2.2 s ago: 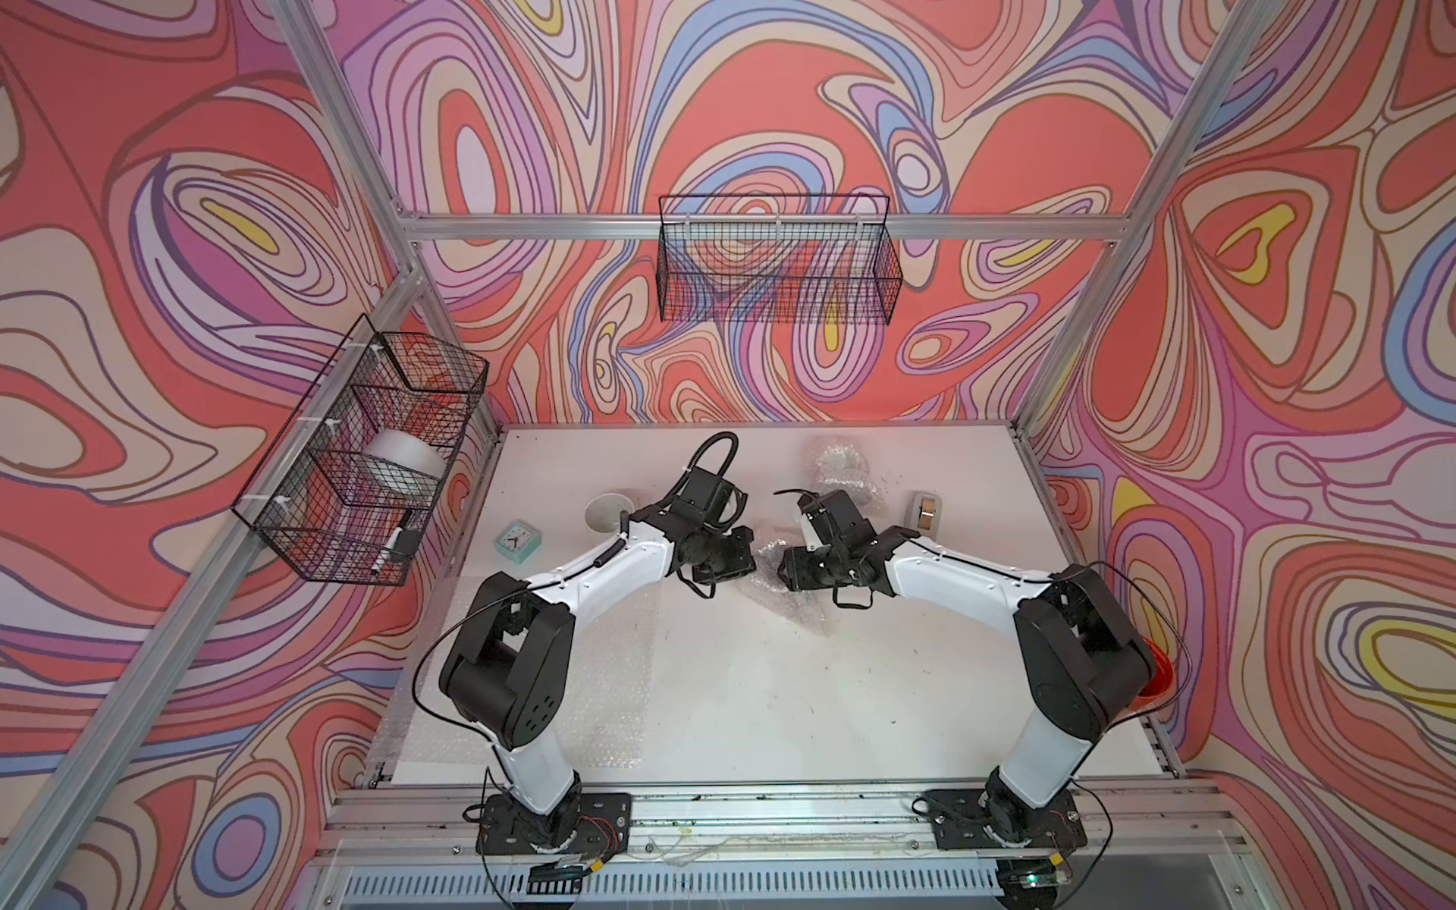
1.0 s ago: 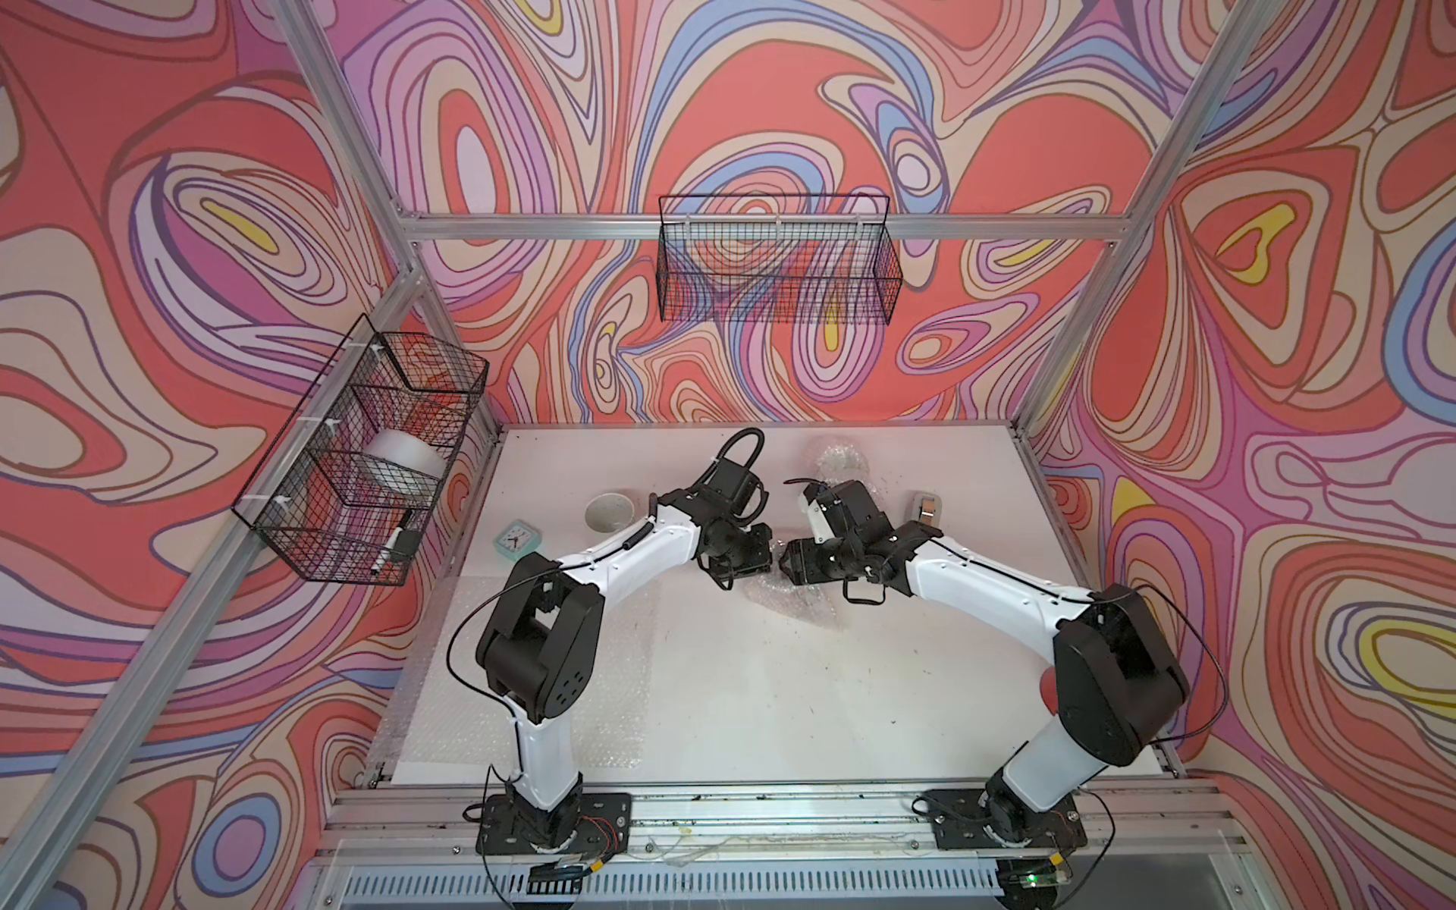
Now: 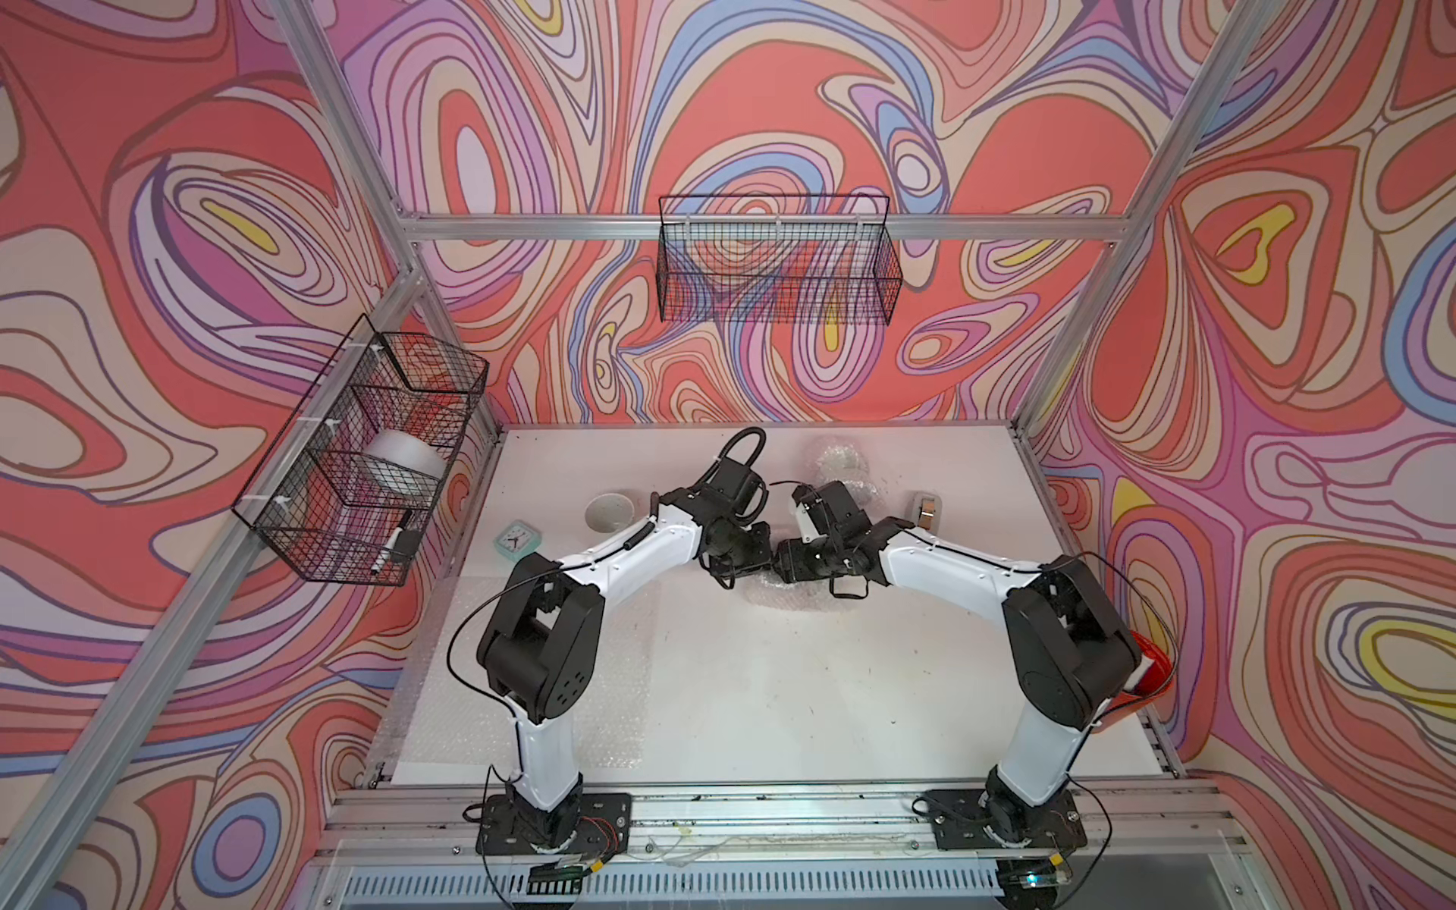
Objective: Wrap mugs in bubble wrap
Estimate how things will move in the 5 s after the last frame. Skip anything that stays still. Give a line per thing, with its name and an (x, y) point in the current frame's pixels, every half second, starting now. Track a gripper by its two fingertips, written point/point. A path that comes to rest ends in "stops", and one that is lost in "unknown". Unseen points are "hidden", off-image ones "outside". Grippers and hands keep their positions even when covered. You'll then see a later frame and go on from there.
bubble-wrapped mug: (778, 564) (771, 557) (769, 552) (769, 551) (775, 542) (770, 521) (763, 489) (763, 470) stops
robot's left gripper: (765, 567)/(771, 566) (712, 543)/(732, 537) (720, 588)/(731, 585) (727, 594)/(736, 591) (740, 552)/(749, 549) (742, 522)/(751, 518) (682, 512)/(696, 504) (648, 564)/(665, 556) (614, 588)/(643, 571) (627, 594)/(652, 575) (604, 597)/(624, 574)
robot's right gripper: (773, 567)/(800, 564) (779, 560)/(806, 563) (758, 542)/(794, 552) (773, 550)/(810, 547) (789, 573)/(827, 556) (780, 556)/(800, 549) (768, 518)/(784, 515) (777, 489)/(793, 490) (770, 479)/(805, 478) (784, 494)/(818, 493) (772, 506)/(803, 503)

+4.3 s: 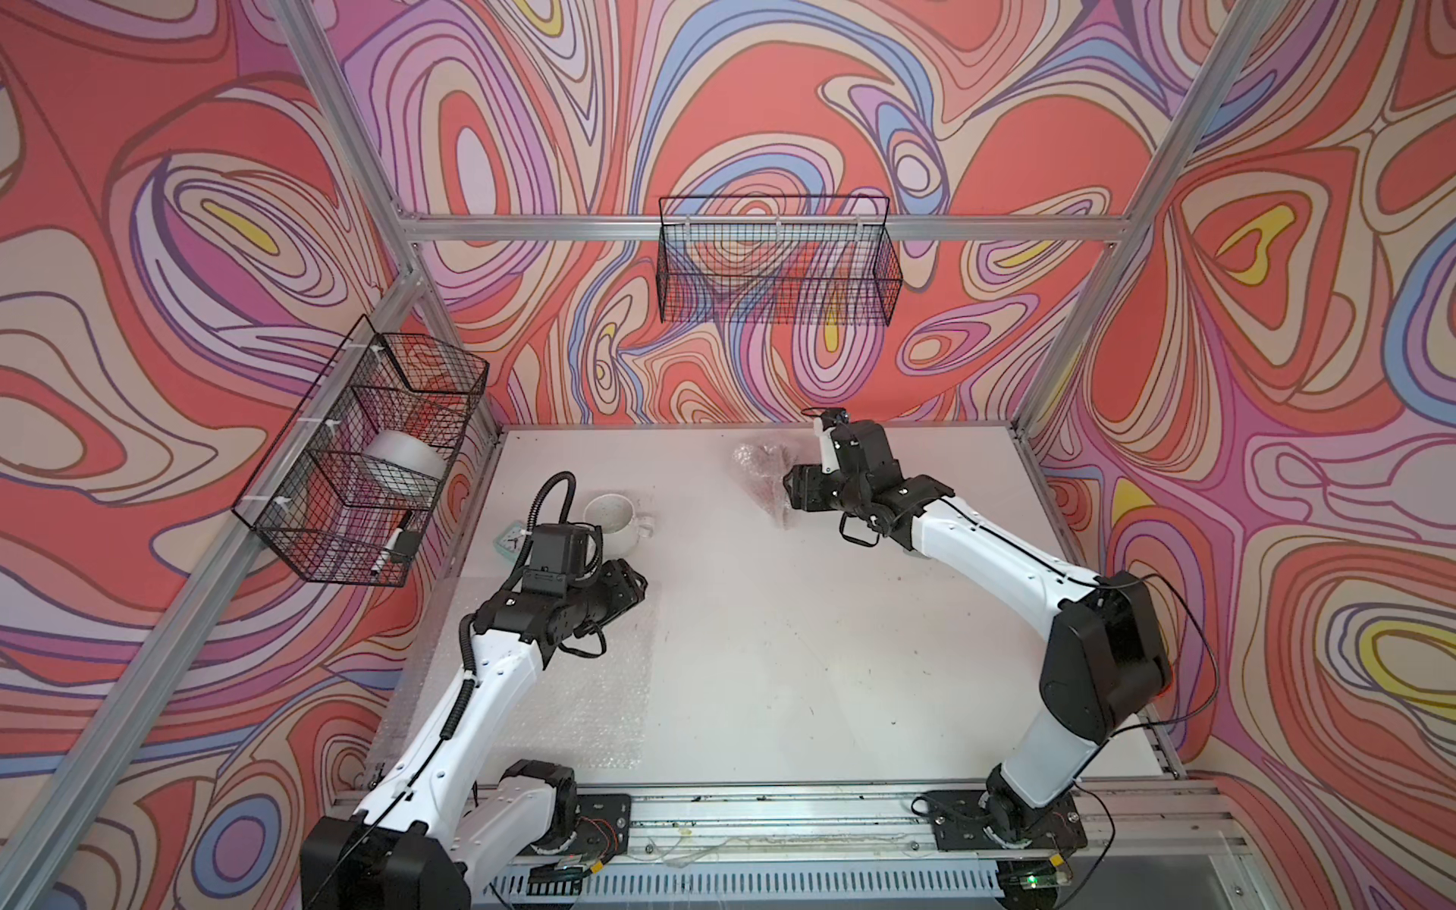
clear bubble wrap sheet: (535, 671) (535, 671) (535, 671) (535, 671) (535, 671) (586, 671) (689, 655) (755, 637) stops
robot's left gripper: (619, 599)/(645, 581) (622, 592)/(645, 572) (566, 613)/(584, 587) (557, 624)/(573, 597) (555, 620)/(571, 593) (558, 623)/(578, 595) (616, 641)/(640, 622) (646, 663)/(670, 648) (609, 600)/(634, 582) (575, 604)/(599, 583) (577, 610)/(601, 589)
robot's right gripper: (785, 479)/(819, 478) (783, 498)/(815, 496) (690, 567)/(717, 554) (636, 607)/(666, 587) (633, 609)/(655, 592) (677, 622)/(678, 621) (797, 588)/(798, 588) (839, 568)/(840, 568) (721, 545)/(753, 531) (643, 548)/(667, 527) (633, 538)/(648, 520)

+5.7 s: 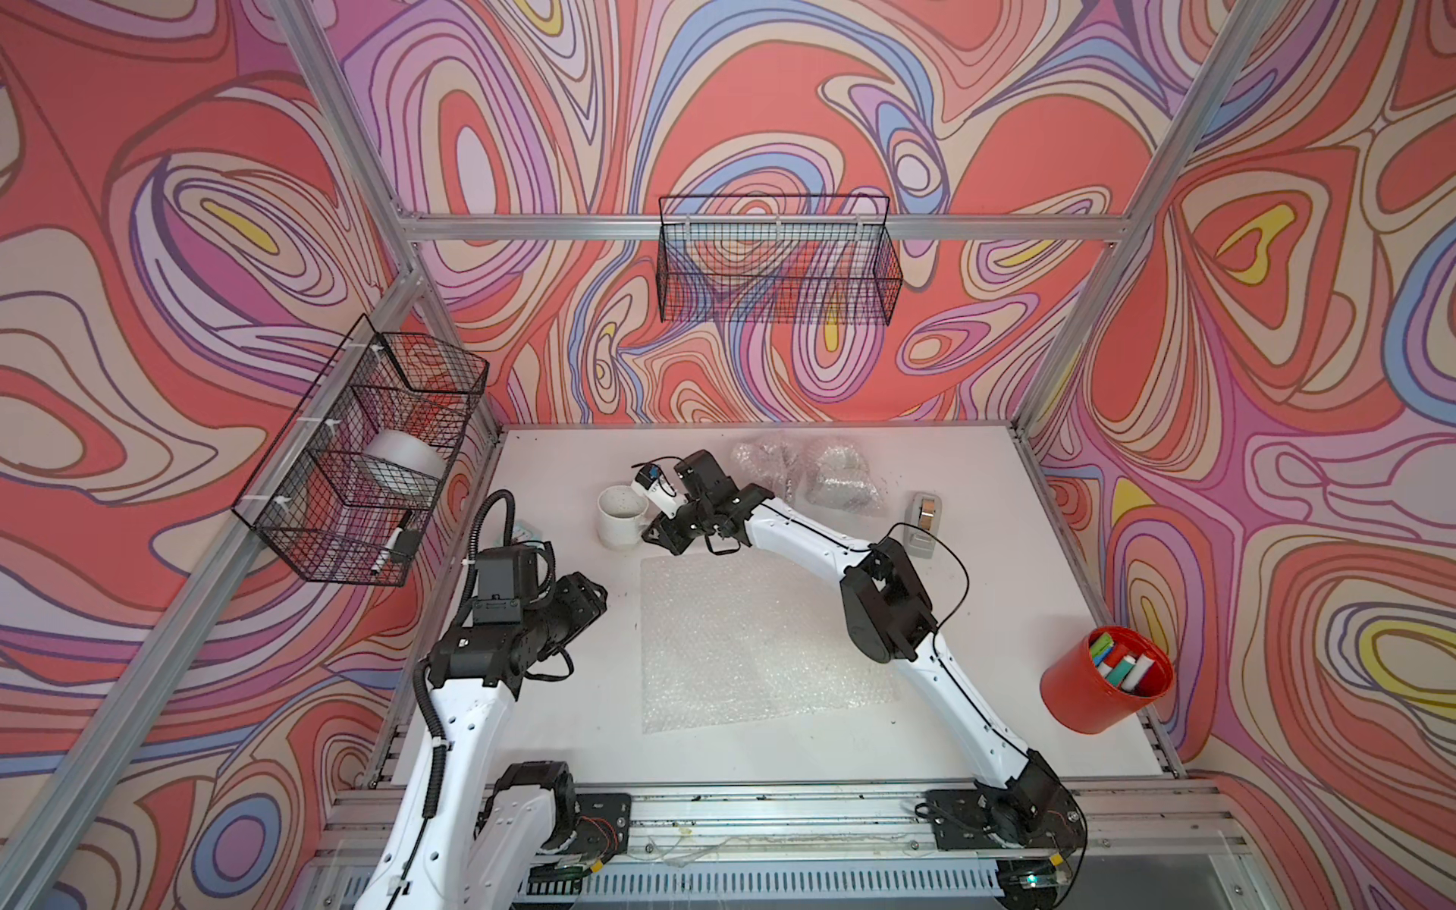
white mug: (623, 514) (709, 519) hidden hidden hidden hidden hidden (753, 612) stops
robot's left gripper: (579, 614)/(605, 591) (634, 616)/(673, 592) (673, 601)/(706, 582) (674, 605)/(706, 586) (672, 609)/(705, 590) (670, 612)/(703, 594) (670, 612)/(703, 593) (671, 602)/(703, 584) (671, 602)/(703, 584) (671, 602)/(703, 584) (675, 583)/(708, 565)
robot's right gripper: (644, 534)/(650, 529) (728, 518)/(737, 514) (769, 591)/(778, 589) (763, 598)/(773, 597) (764, 624)/(775, 622) (762, 636)/(772, 634) (745, 635)/(775, 628) (855, 631)/(890, 644) (868, 678)/(903, 696) (862, 678)/(882, 690) (829, 627)/(830, 627)

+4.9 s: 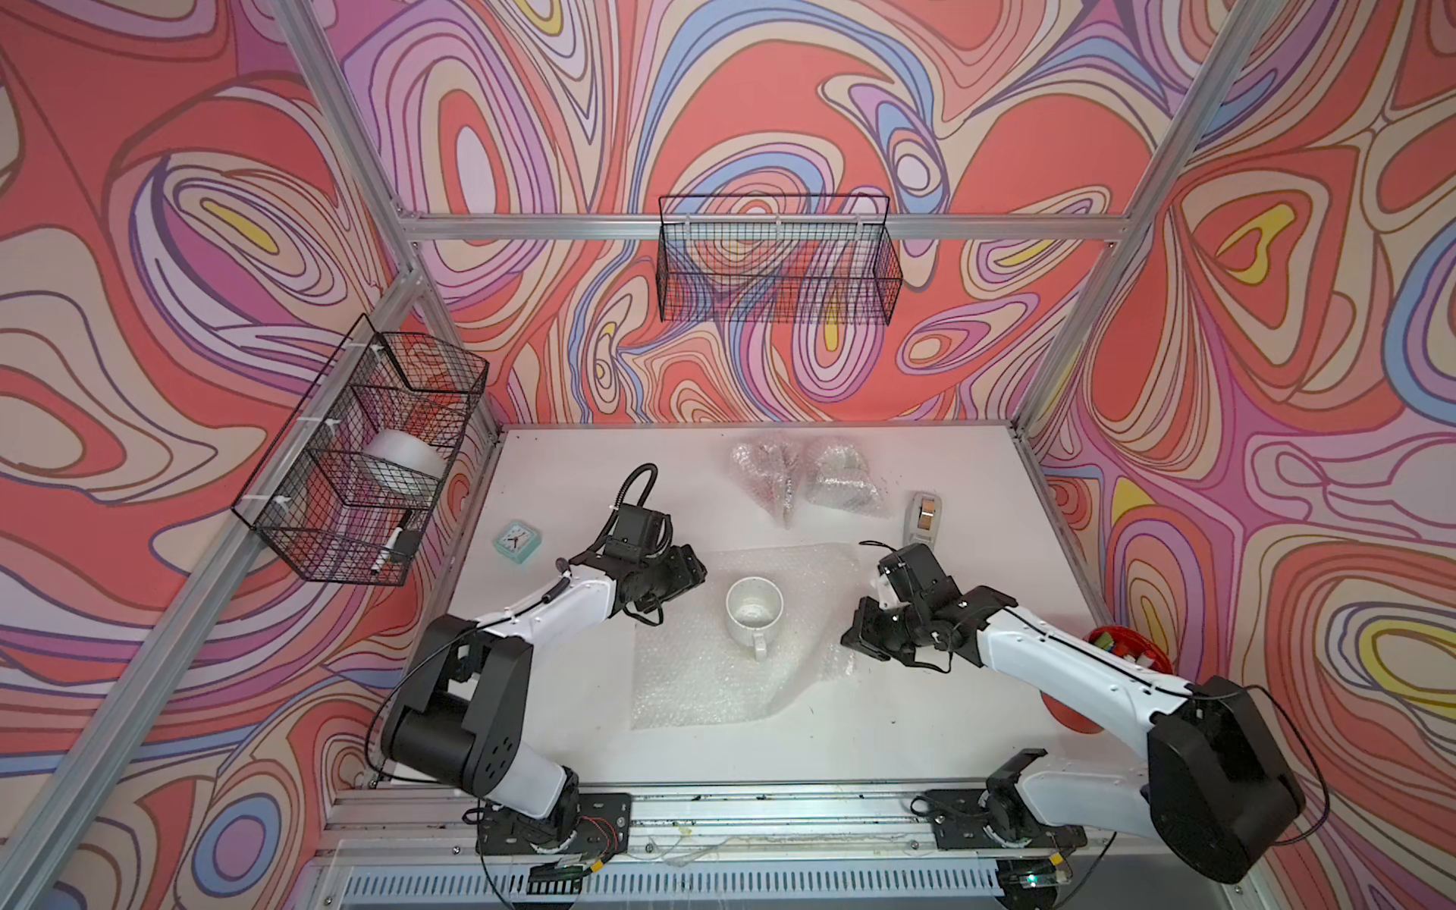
clear bubble wrap sheet: (746, 632) (726, 632) (723, 632) (722, 632) (721, 630) (721, 630) (721, 630) (721, 630) (720, 629) (716, 627) (707, 637)
robot's left gripper: (674, 590)/(706, 572) (679, 602)/(713, 590) (706, 626)/(746, 621) (702, 619)/(743, 612) (698, 620)/(740, 610) (695, 624)/(739, 612) stops
robot's right gripper: (842, 642)/(843, 642) (758, 589)/(758, 589) (754, 598)/(755, 598) (750, 592)/(757, 596) (794, 558)/(828, 567) (794, 547)/(835, 566) (796, 542)/(841, 561) (816, 539)/(855, 553) (830, 544)/(838, 548) (807, 518)/(808, 518) (769, 543)/(770, 543)

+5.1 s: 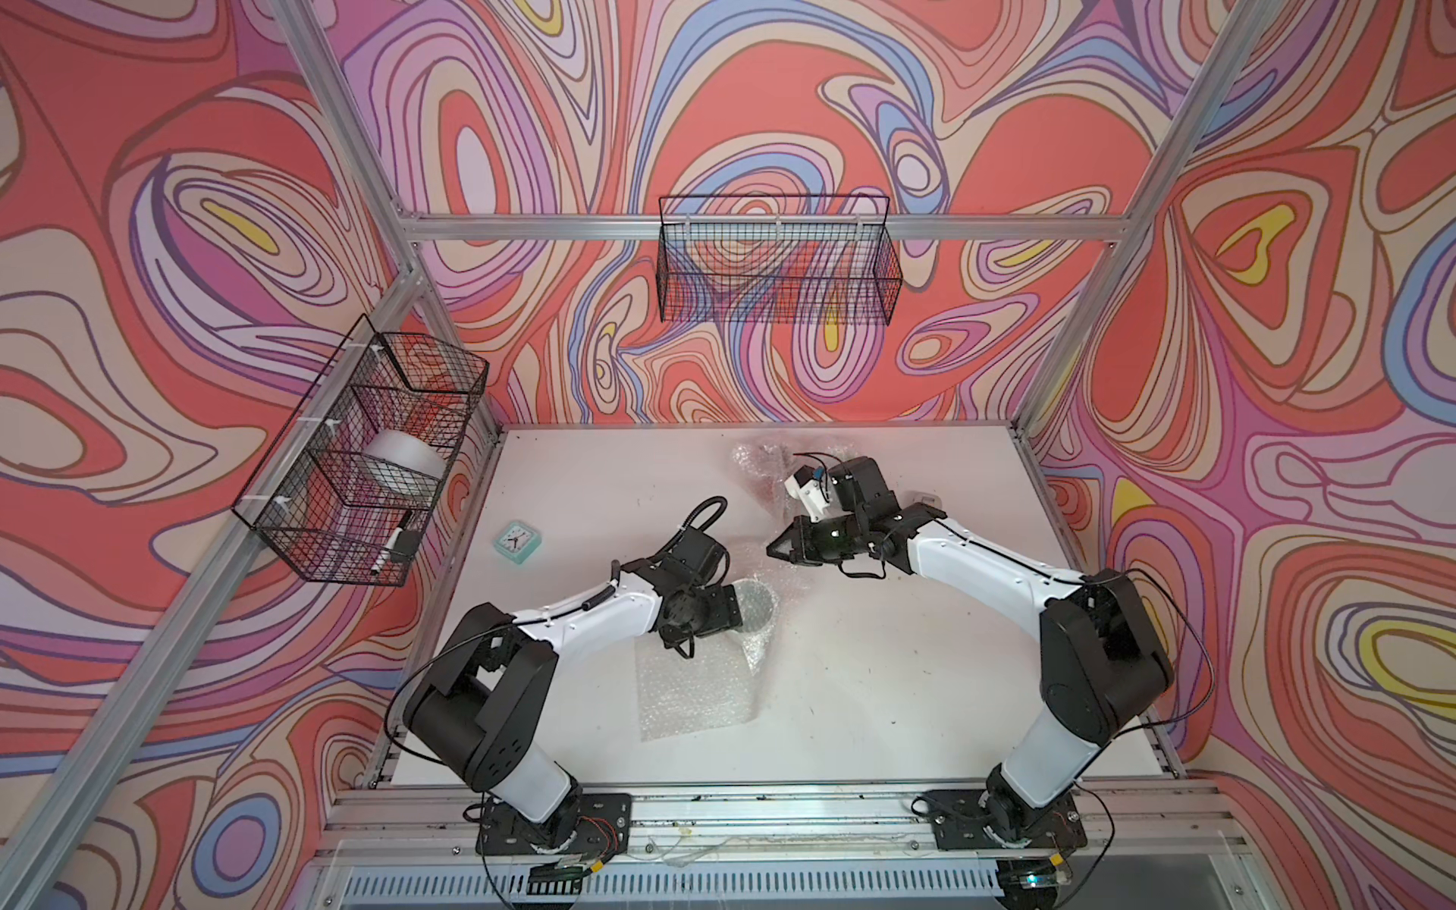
robot's left gripper: (693, 632)/(736, 618) (694, 630)/(737, 616) (694, 606)/(734, 592) (701, 598)/(742, 583) (699, 604)/(739, 588) (700, 606)/(739, 590) (624, 604)/(657, 585) (622, 579)/(648, 569) (621, 586)/(644, 579) (649, 580)/(650, 580) (704, 561)/(705, 561)
robot's right gripper: (768, 551)/(768, 551) (743, 595)/(743, 595) (742, 604)/(743, 604) (741, 604)/(741, 604) (748, 588)/(771, 582) (754, 597)/(788, 589) stops

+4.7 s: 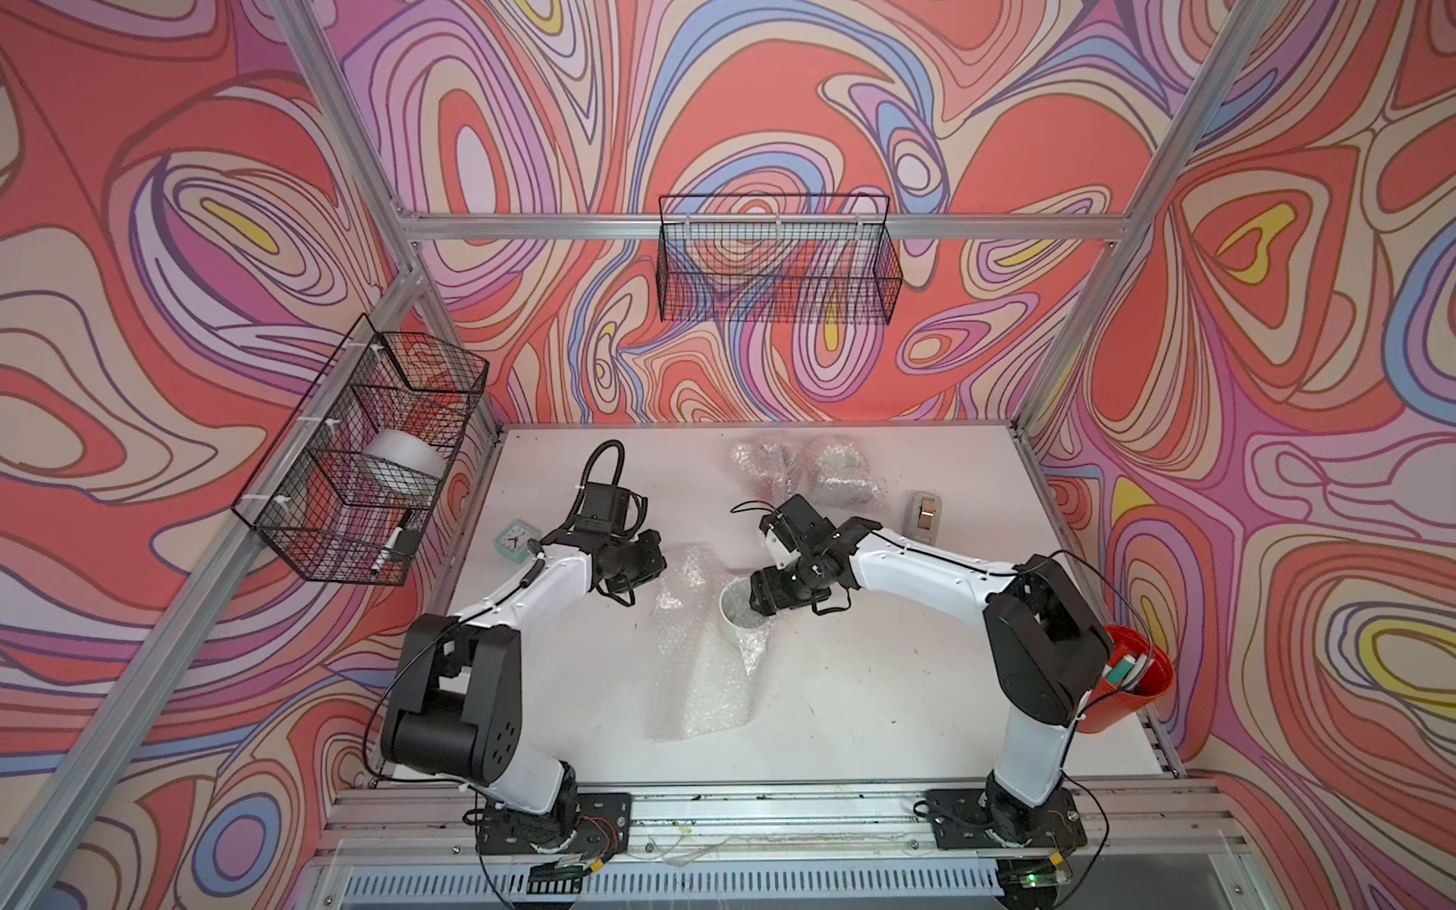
clear bubble wrap sheet: (707, 642) (712, 653) (712, 656) (713, 657) (714, 657) (715, 657) (717, 657) (718, 657) (722, 652) (733, 632) (748, 626)
robot's left gripper: (664, 566)/(664, 566) (732, 580)/(732, 580) (742, 608)/(742, 608) (748, 610)/(749, 610) (751, 620)/(757, 618) (732, 629)/(735, 628) (630, 694)/(656, 684) (633, 729)/(660, 717) (665, 722)/(673, 719) (699, 652)/(699, 651) (741, 603)/(741, 603)

